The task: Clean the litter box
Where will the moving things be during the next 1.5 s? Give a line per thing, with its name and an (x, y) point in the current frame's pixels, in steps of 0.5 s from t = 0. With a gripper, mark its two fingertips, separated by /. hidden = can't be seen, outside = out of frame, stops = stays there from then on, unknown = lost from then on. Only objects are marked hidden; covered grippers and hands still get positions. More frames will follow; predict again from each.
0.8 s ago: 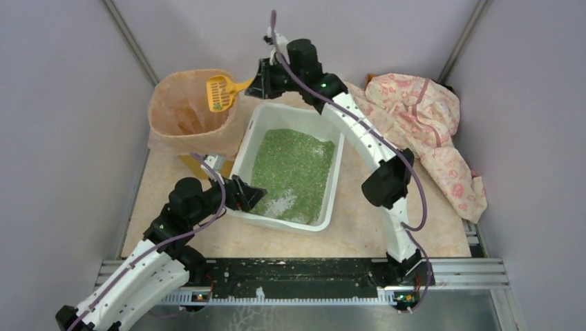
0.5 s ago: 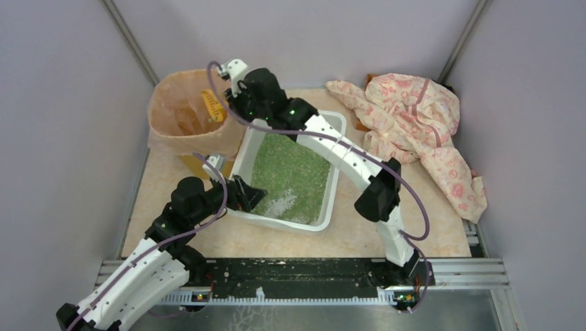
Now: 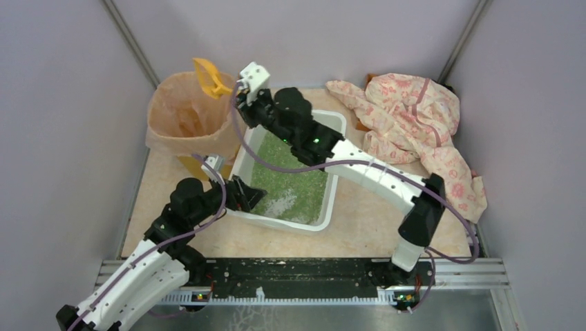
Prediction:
yellow slotted litter scoop: (214, 81) (311, 73) (301, 168) (296, 188)
robot's right gripper: (231, 99)/(235, 96) (326, 94)/(330, 93) (308, 166)/(325, 163) (328, 139)/(356, 135)

